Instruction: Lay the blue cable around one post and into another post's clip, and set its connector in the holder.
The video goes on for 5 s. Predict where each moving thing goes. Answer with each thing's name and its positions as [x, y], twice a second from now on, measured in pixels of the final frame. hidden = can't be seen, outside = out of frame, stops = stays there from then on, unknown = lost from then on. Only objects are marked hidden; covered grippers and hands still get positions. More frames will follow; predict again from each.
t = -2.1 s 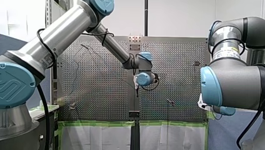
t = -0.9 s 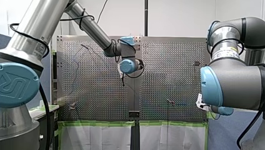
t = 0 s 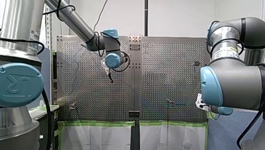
blue cable with connector: [123, 81] [123, 81] [123, 81] [123, 82] [123, 82] [123, 81] [124, 81] [124, 80] [125, 79] [127, 78] [128, 77]
robot's left gripper: [125, 57] [117, 67] [108, 77] [105, 84] [110, 81] stops
robot's right gripper: [201, 105] [200, 105] [200, 105] [200, 105] [200, 106] [202, 105] [197, 97] [186, 88] [184, 77] [184, 71] [185, 66]

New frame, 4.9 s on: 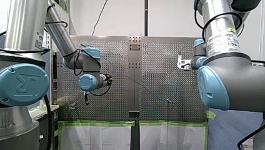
robot's right gripper: [185, 67] [186, 62] [189, 61] [193, 61] [201, 63] [203, 61] [199, 62] [200, 62] [199, 62] stops

